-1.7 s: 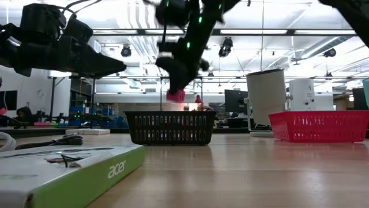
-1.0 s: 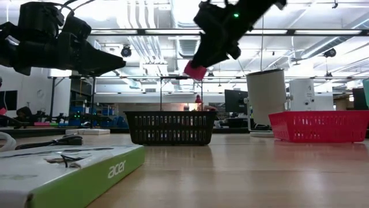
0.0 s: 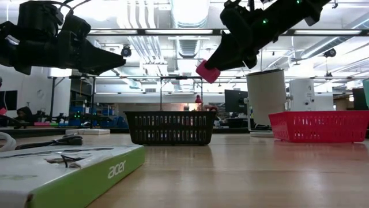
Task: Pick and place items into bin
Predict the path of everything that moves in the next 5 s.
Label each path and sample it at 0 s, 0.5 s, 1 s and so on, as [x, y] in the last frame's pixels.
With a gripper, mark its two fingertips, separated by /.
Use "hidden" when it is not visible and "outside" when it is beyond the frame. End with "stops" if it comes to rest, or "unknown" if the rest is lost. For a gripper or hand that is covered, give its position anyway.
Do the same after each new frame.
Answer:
pink charger cube: [208, 72] [228, 76] [247, 81] [261, 86] [280, 86] [295, 88] [312, 94] [329, 107] hidden hidden hidden
robot's right gripper: [206, 68]/[209, 71] [229, 76]/[232, 78] [243, 75]/[247, 78] [257, 84]/[263, 86] [275, 83]/[281, 85] [289, 87]/[297, 89] [306, 94]/[314, 94] [322, 107]/[331, 107] [318, 111]/[329, 110] [315, 111]/[330, 110] [293, 106]/[302, 108]

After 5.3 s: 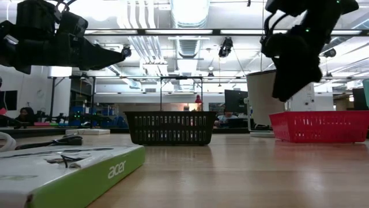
robot's left gripper: [125, 56]/[122, 55] [126, 56]/[122, 55] [126, 56]/[122, 55] [125, 46]/[123, 44] [128, 47]/[126, 43] [138, 32]/[130, 22] [143, 20]/[127, 3] [131, 37]/[127, 15] [99, 47]/[105, 25] outside outside
robot's right gripper: [275, 99]/[280, 102] [243, 80]/[245, 84] [227, 57]/[226, 61] [233, 33]/[230, 35] [233, 33]/[229, 32] [231, 37]/[228, 34] [230, 37]/[228, 34] [230, 36]/[228, 34] [231, 43]/[228, 41] [231, 43]/[229, 43] [231, 44]/[228, 44]

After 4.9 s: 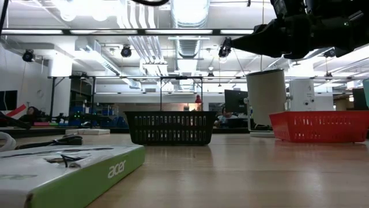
robot's left gripper: outside outside outside outside outside outside outside outside outside outside [42, 99]/[24, 91]

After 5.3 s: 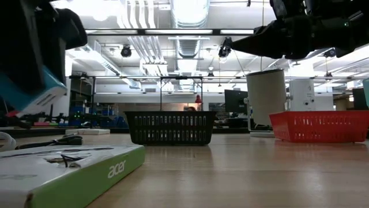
blue USB wall charger: [24, 87] [76, 46] hidden hidden hidden hidden hidden hidden hidden [213, 1] [234, 5]
robot's left gripper: [63, 90]/[48, 84] [109, 53]/[104, 42] [163, 1]/outside outside outside outside outside outside outside outside outside
robot's right gripper: [231, 47]/[229, 47] [242, 12]/[237, 13] outside outside outside outside outside outside outside outside [239, 3]/outside

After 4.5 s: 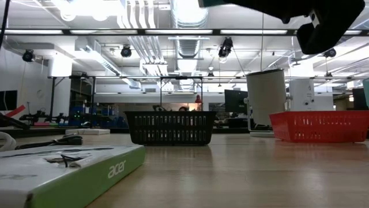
blue USB wall charger: [213, 1] [234, 5] [243, 8] [249, 10] [254, 13] [257, 18] [260, 23] [268, 29] [286, 40] [302, 58] [311, 75]
robot's left gripper: outside outside [115, 36]/[114, 38] [116, 37]/[107, 32] [123, 44]/[115, 42] [128, 37]/[123, 34] [129, 38]/[125, 35] stops
robot's right gripper: outside [239, 3]/outside [266, 1]/outside [264, 4]/outside [259, 10]/[255, 7] [264, 12]/[262, 13] [264, 18]/[263, 21] [269, 25]/[269, 27] [288, 37]/[286, 40] [302, 51]/[300, 54] [313, 74]/[310, 74]

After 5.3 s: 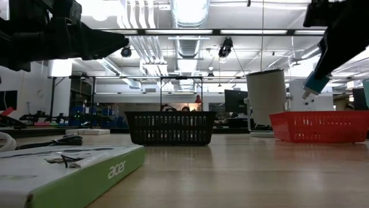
blue USB wall charger: [316, 83] [315, 96] [310, 103] [301, 106] [300, 111] [301, 116] [316, 125] [329, 133] stops
robot's right gripper: [316, 80]/[314, 80] [318, 98]/[320, 98] [304, 99]/[309, 102] [298, 100]/[303, 103] [298, 105]/[303, 108] [302, 110]/[308, 113] [302, 109]/[308, 113] [295, 102]/[300, 107] [285, 32]/[274, 45] [287, 12]/[274, 22] [256, 40]/[251, 43]

